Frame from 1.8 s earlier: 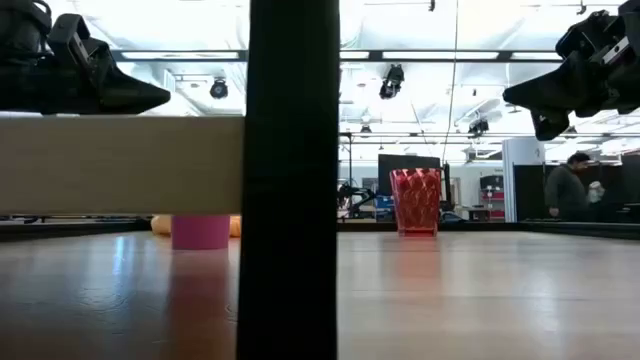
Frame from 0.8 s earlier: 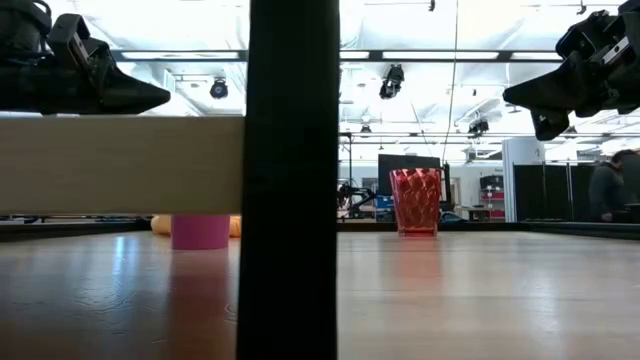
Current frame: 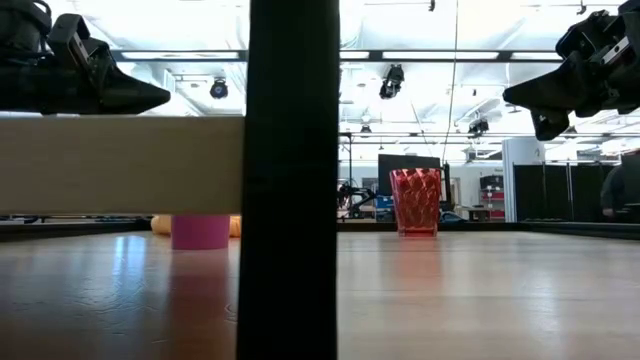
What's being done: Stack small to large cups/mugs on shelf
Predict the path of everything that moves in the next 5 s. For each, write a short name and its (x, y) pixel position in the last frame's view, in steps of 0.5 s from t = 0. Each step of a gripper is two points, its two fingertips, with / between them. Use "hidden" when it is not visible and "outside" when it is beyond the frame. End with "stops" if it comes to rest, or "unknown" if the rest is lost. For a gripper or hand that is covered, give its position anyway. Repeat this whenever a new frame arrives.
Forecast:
robot's left gripper: (168, 96)/(168, 96) (168, 96)/(168, 96) (168, 96)/(168, 96) (168, 96)/(168, 96) (168, 96)/(168, 96) (159, 6)/(159, 6) outside outside outside (243, 50)/(243, 50) (251, 93)/(251, 93)
robot's right gripper: (504, 96)/(504, 96) (504, 96)/(504, 96) (504, 95)/(504, 95) (502, 96)/(502, 96) (502, 96)/(502, 96) (502, 54)/(502, 54) outside outside outside (417, 10)/(417, 10) outside

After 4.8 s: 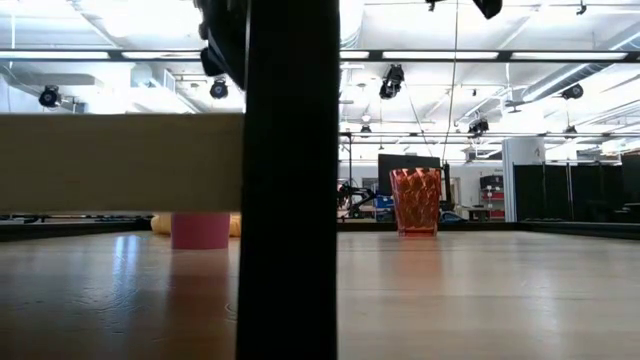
pink plastic cup: (200, 192) (200, 192) (200, 192) (200, 192) (201, 192) (208, 190) (186, 83) (119, 32) (121, 28) stops
robot's left gripper: (250, 82)/(250, 82) (252, 91)/(252, 91) (225, 90)/(230, 83) (219, 94)/(225, 86) (225, 132)/(230, 127) (224, 121)/(225, 121) outside outside outside outside outside
robot's right gripper: outside outside outside outside outside outside outside (429, 12)/(429, 12) (426, 16)/(426, 16) (427, 14)/(427, 14) (430, 4)/(430, 4)

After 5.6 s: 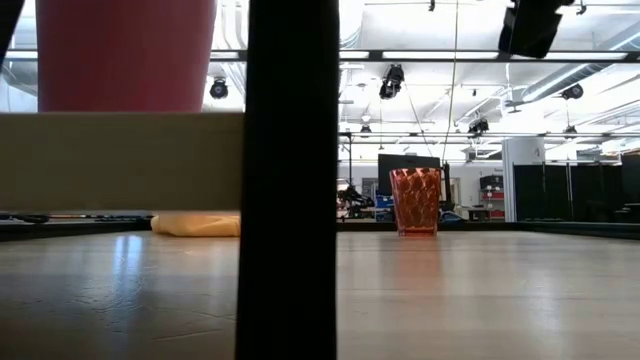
red translucent textured glass: (416, 201) (416, 201) (416, 201) (416, 201) (416, 201) (416, 201) (416, 201) (416, 201) (414, 200) (384, 168) (326, 110)
robot's left gripper: outside outside (322, 30)/(323, 27) outside outside outside outside outside outside outside outside
robot's right gripper: (511, 49)/(510, 54) (494, 90)/(493, 97) (452, 93)/(454, 95) (406, 131)/(409, 134) (389, 156)/(392, 157) (403, 167)/(407, 167) (396, 162)/(400, 163) (400, 169)/(404, 169) (403, 177)/(406, 178) (372, 153)/(372, 153) (323, 75)/(323, 75)

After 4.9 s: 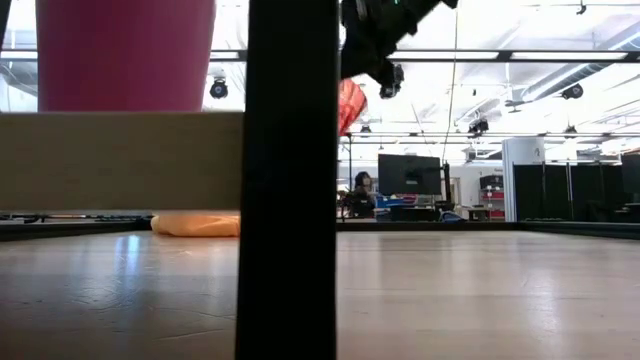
red translucent textured glass: (329, 105) (313, 129) (320, 154) (317, 172) (306, 179) (263, 191) (254, 194) (254, 194) (254, 194) (255, 184) hidden
robot's left gripper: outside outside outside outside outside outside (249, 27)/(250, 19) (269, 85)/(271, 79) (281, 124)/(283, 120) (277, 143)/(279, 141) (213, 32)/(213, 32)
robot's right gripper: (329, 79)/(329, 79) (312, 96)/(312, 96) (316, 124)/(316, 124) (308, 128)/(309, 130) (281, 119)/(286, 128) (263, 90)/(268, 100) (398, 94)/(400, 95) (442, 49)/(444, 51) (456, 22)/(458, 25) stops

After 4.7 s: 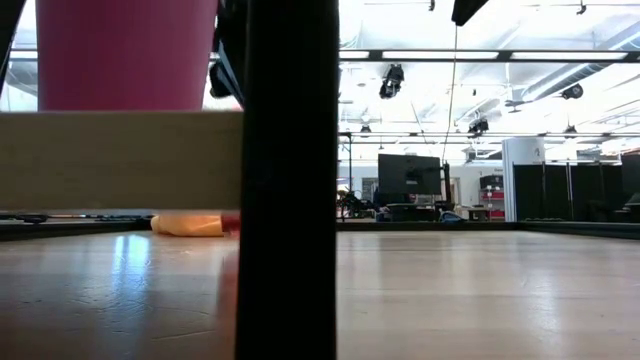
red translucent textured glass: (255, 178) hidden (2, 35) (2, 45) stops
robot's left gripper: (270, 120)/(270, 120) outside outside outside outside outside outside outside outside outside outside
robot's right gripper: (455, 24)/(457, 26) (453, 25)/(456, 27) (452, 26)/(455, 28) (452, 26)/(455, 28) (452, 26)/(454, 28) (453, 26)/(455, 28) outside outside outside outside outside

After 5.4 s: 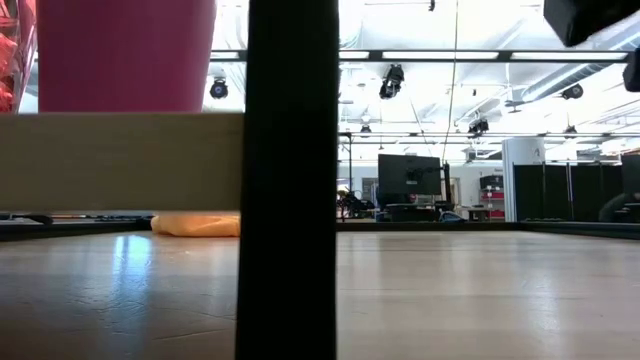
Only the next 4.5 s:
red mug: hidden (523, 120) (423, 131) (297, 144) (222, 157) (222, 168) (222, 180) (218, 176) (212, 168) (206, 182)
robot's right gripper: outside (585, 150)/(585, 150) (353, 138)/(353, 138) (274, 149)/(274, 149) (235, 168)/(235, 168) (241, 181)/(242, 181) (238, 182)/(239, 182) (237, 181)/(238, 182) (233, 174)/(233, 175) (228, 169)/(232, 171)

